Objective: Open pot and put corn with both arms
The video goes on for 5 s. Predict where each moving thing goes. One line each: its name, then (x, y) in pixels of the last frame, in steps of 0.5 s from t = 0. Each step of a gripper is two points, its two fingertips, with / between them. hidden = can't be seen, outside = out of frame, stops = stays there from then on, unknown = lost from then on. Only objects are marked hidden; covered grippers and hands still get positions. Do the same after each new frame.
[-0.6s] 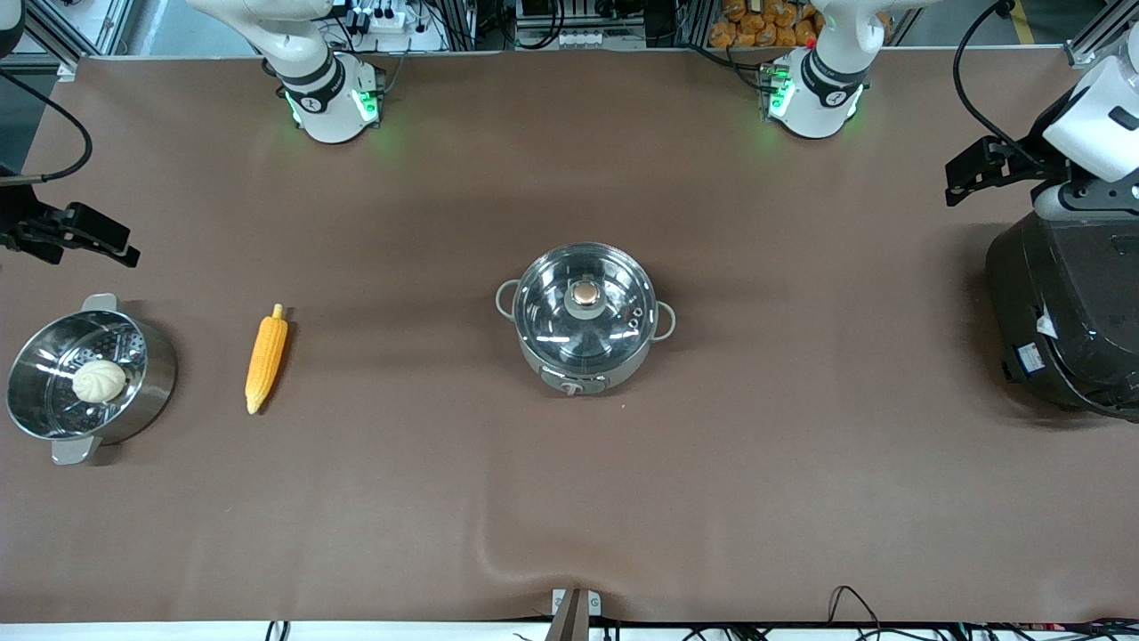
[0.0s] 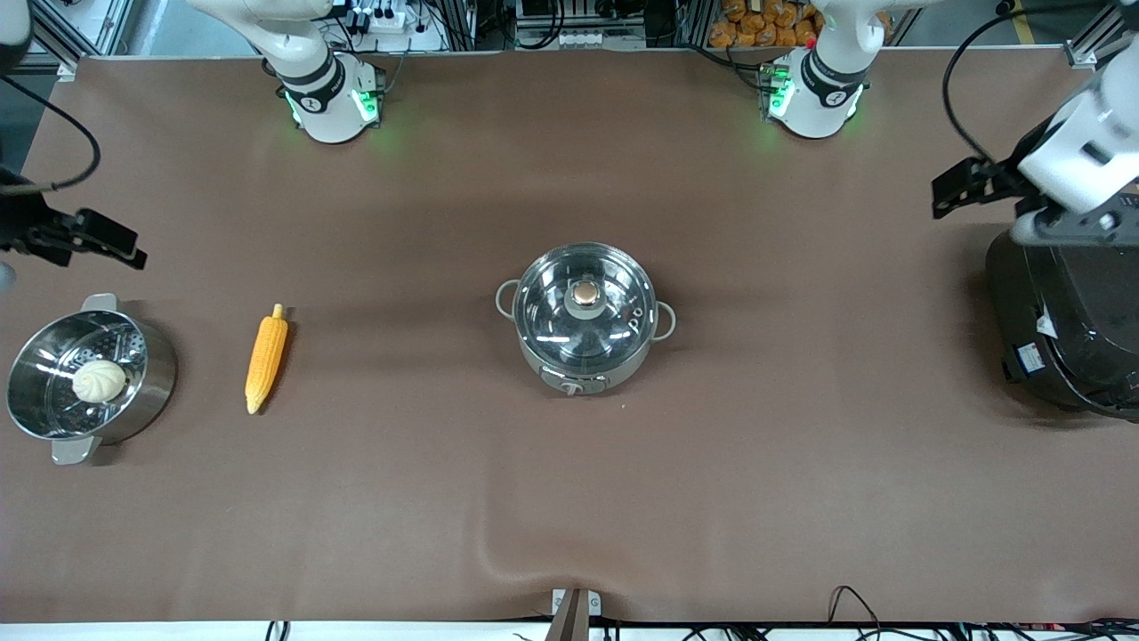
yellow corn cob: (265, 360) (265, 360) (265, 360) (265, 360) (266, 360) (268, 356) (296, 354) (327, 349) (335, 338) (331, 326) (378, 316)
glass pot lid with knob: (584, 306) (584, 306) (584, 306) (584, 306) (584, 306) (584, 306) (584, 306) (584, 306) (584, 306) (584, 306) (657, 304)
robot's left gripper: (938, 212)/(1014, 212) (845, 231)/(915, 233) (718, 248)/(782, 235) (629, 273)/(683, 252) (583, 285)/(633, 263) (563, 298)/(610, 276) (563, 299)/(602, 282) (567, 300)/(598, 288) stops
robot's right gripper: (73, 260)/(141, 263) (135, 319)/(193, 322) (197, 329)/(245, 332) (238, 348)/(283, 347) (255, 348)/(283, 350) (253, 340)/(271, 342) (299, 339)/(317, 340) (336, 332)/(355, 334) (338, 323)/(358, 326) (328, 305)/(349, 308) (329, 304)/(350, 307)

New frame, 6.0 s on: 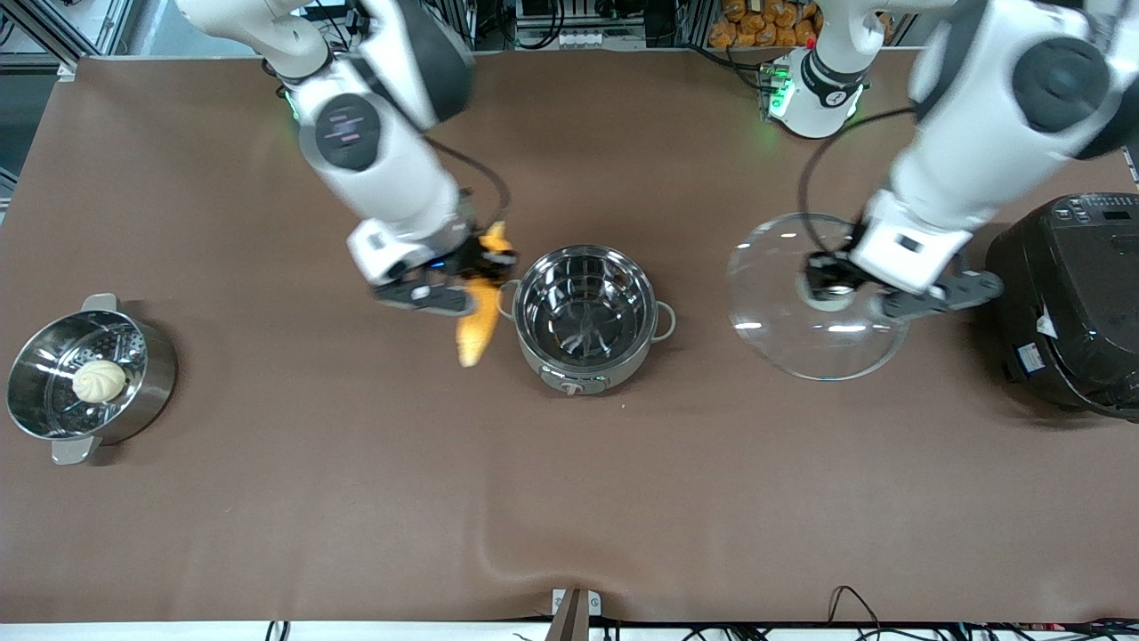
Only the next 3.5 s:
yellow corn cob: (482, 297) (570, 308) (574, 316) stops
glass pot lid with knob: (819, 297) (852, 324) (839, 327) (817, 320) stops
robot's left gripper: (817, 294)/(850, 288) (856, 324)/(885, 321) (836, 325)/(862, 322) (817, 319)/(841, 317) (821, 322)/(858, 318) (899, 290)/(960, 281) (965, 232)/(1040, 223) (981, 209)/(1057, 201)
robot's right gripper: (483, 281)/(504, 284) (573, 283)/(592, 287) (554, 286)/(597, 297) (451, 301)/(505, 318) (266, 343)/(324, 349) (114, 302)/(178, 304) (75, 224)/(146, 226) (77, 229)/(146, 233)

